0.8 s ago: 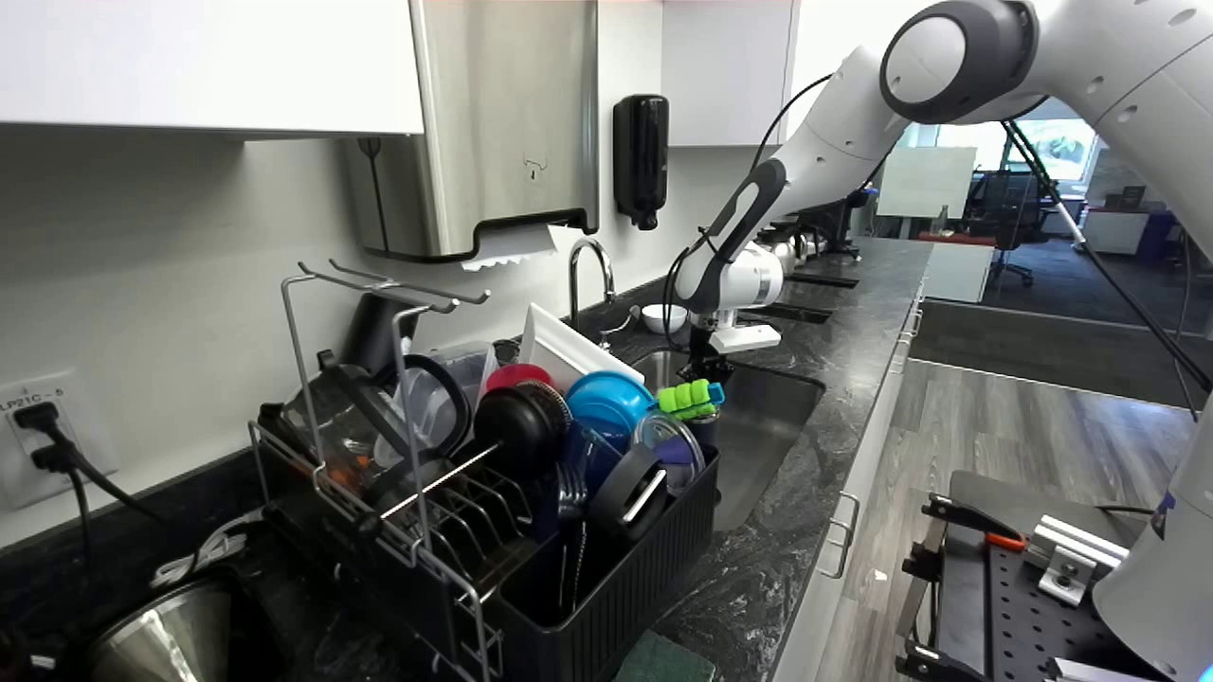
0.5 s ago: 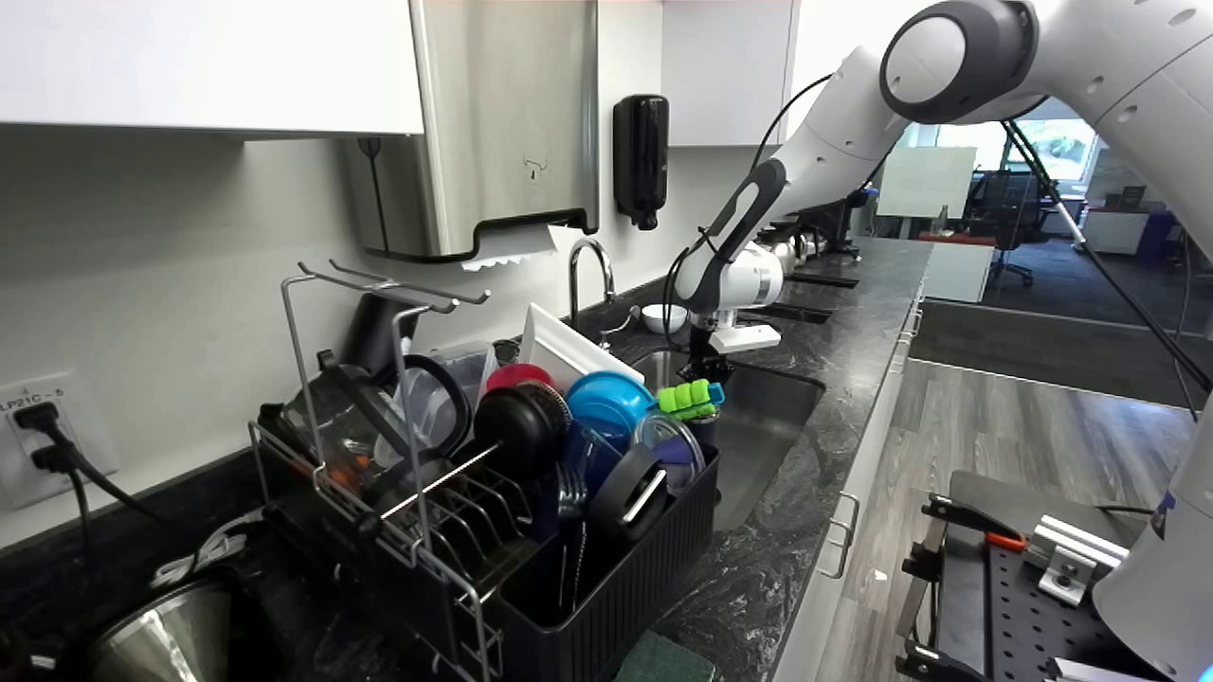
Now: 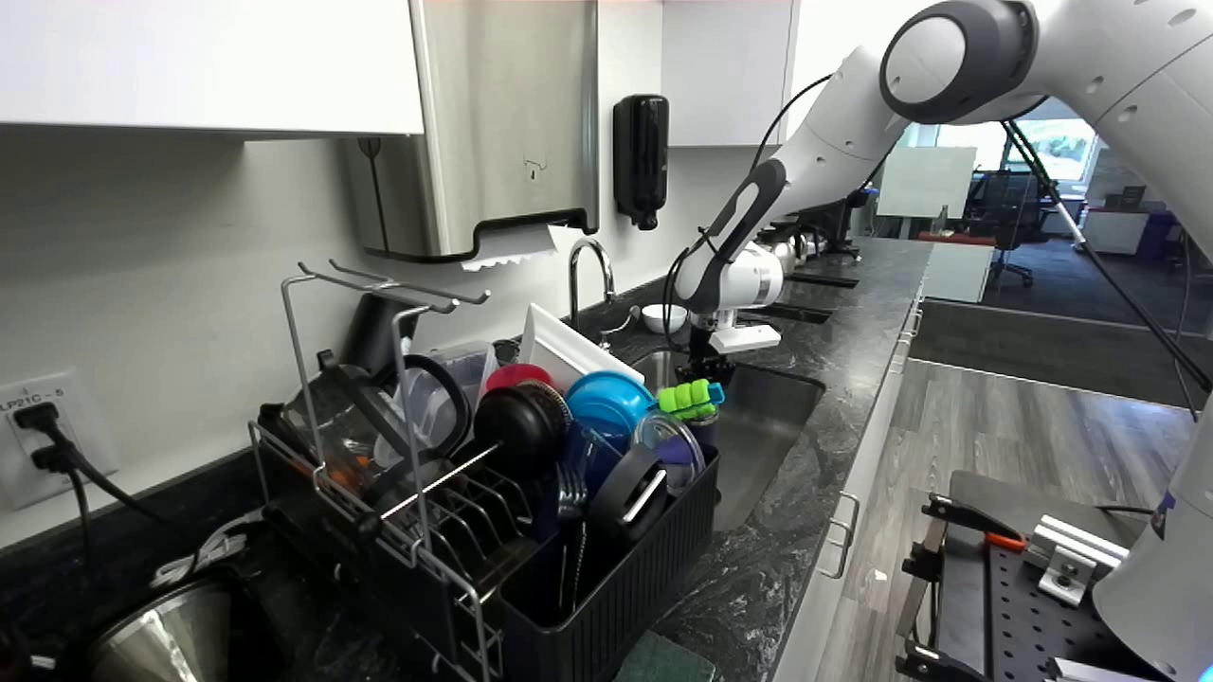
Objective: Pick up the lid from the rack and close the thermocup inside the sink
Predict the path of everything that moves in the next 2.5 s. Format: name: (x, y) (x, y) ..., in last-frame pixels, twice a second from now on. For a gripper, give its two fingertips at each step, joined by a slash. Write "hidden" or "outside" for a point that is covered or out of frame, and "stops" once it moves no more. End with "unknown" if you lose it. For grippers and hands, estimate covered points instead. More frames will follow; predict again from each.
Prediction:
gripper: (708, 409)/(695, 412) (719, 396)/(699, 399) (718, 397)/(698, 400) (721, 378)/(690, 383) (720, 355)/(687, 360) (730, 354)/(700, 360)

